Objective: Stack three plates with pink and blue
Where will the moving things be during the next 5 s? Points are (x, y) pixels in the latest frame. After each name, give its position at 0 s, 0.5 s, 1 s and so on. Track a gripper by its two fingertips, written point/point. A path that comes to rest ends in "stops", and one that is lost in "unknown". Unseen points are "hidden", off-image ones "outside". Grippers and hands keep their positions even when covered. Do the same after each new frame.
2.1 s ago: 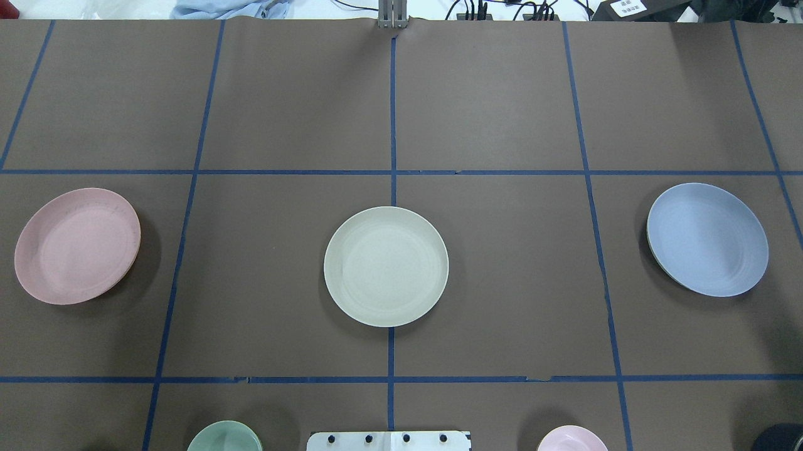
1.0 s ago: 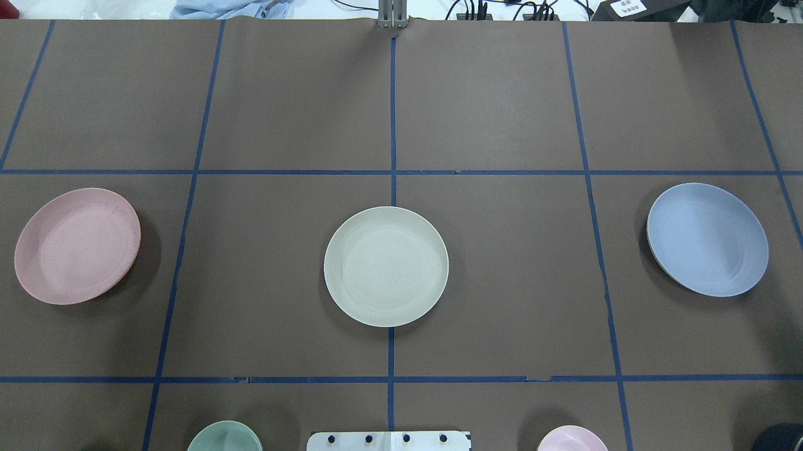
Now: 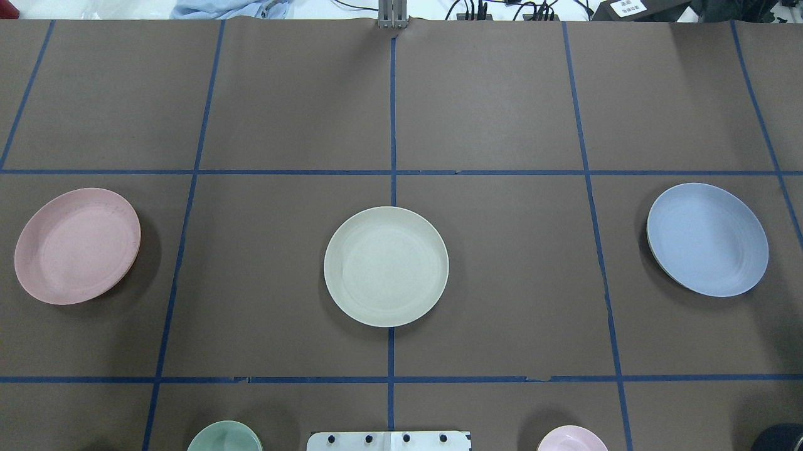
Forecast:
robot's left gripper: outside outside outside outside outside outside outside/(0, 208) outside/(10, 223) outside/(31, 237) (10, 237)/(41, 247) (31, 245)/(37, 246)

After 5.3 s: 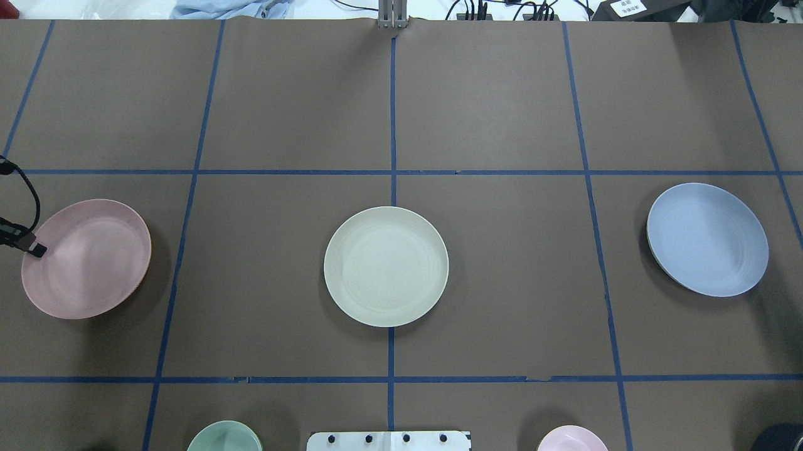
pink plate: (87, 258) (158, 240) (229, 222) (305, 213) (357, 242) (382, 257) (387, 261) stops
robot's left gripper: (39, 250)/(43, 252) (71, 236)/(73, 236) (136, 202)/(138, 201) (241, 221)/(244, 221) (300, 252)/(302, 252) (324, 266)/(326, 265) (325, 266)/(327, 265) (329, 263)/(331, 263) (329, 265)/(333, 264) (327, 266)/(335, 264) (323, 259)/(344, 255)
robot's right gripper: outside outside outside outside outside outside outside outside outside outside (786, 205)/outside

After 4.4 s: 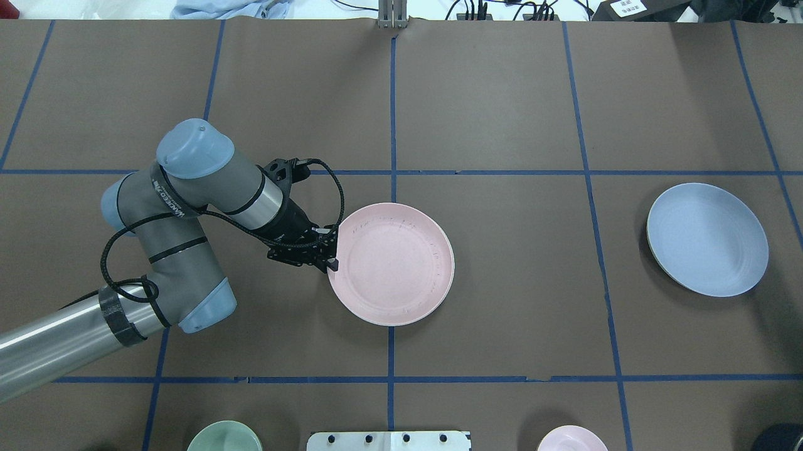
light blue plate: (708, 239) (708, 239) (708, 239) (708, 239) (708, 239) (708, 239) (708, 239) (700, 242) (671, 222) (584, 177) (441, 170)
robot's left gripper: (327, 266)/(335, 264) (324, 263)/(345, 259) (309, 237)/(330, 231) (299, 224)/(320, 218) (298, 224)/(320, 217) (298, 224)/(320, 217) (298, 223)/(319, 217) (295, 225)/(316, 218) (292, 224)/(314, 218) (266, 223)/(287, 217) (225, 217)/(244, 213)
robot's right gripper: outside (797, 204)/outside (753, 214)/(793, 214) (747, 231)/(786, 232) (746, 241)/(785, 243) (743, 247)/(781, 249) (744, 251)/(773, 253) (750, 250)/(756, 251) (728, 223)/(731, 223) (645, 188)/(647, 189) (495, 192)/(497, 194)

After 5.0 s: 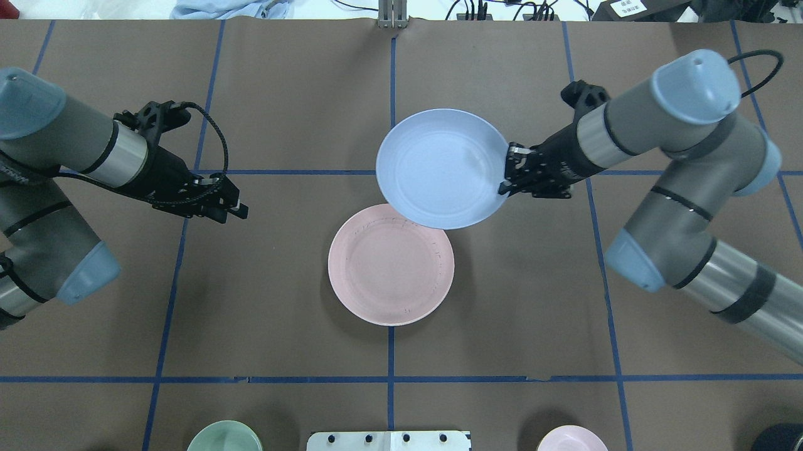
light blue plate: (444, 168) (395, 205) (378, 228) (386, 241) (388, 248) (388, 255) (389, 261) stops
robot's left gripper: (227, 217)/(247, 213) (194, 216)/(213, 214) (192, 216)/(211, 214) (192, 217)/(211, 215) (192, 216)/(211, 215) (192, 217)/(211, 215) (192, 217)/(211, 215) (192, 216)/(211, 214) (184, 212)/(202, 210) (124, 187)/(141, 189) (17, 150)/(37, 157)
robot's right gripper: (502, 191)/(505, 192) (429, 233)/(431, 234) (432, 253)/(434, 254) (439, 263)/(442, 264) (442, 269)/(444, 271) (446, 275)/(448, 276) (443, 281)/(446, 282) (433, 273)/(458, 286) (446, 250)/(487, 274) (531, 219)/(572, 240) (642, 204)/(684, 213)

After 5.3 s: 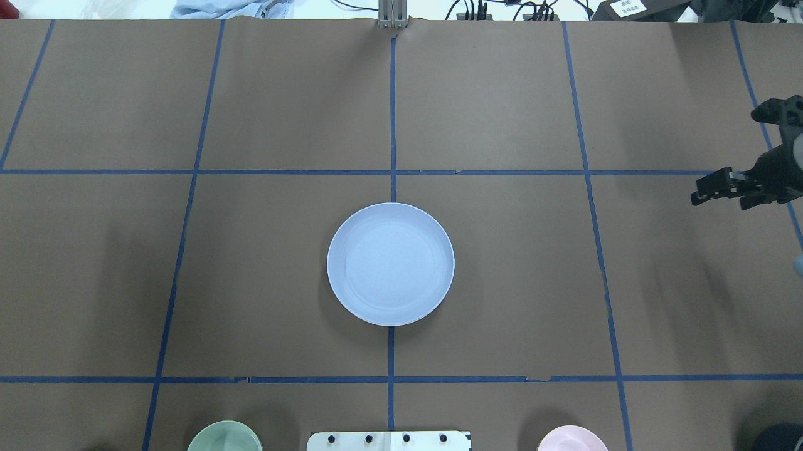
robot's right gripper: (694, 200)/(739, 204) (788, 192)/outside outside outside outside outside outside outside outside stops

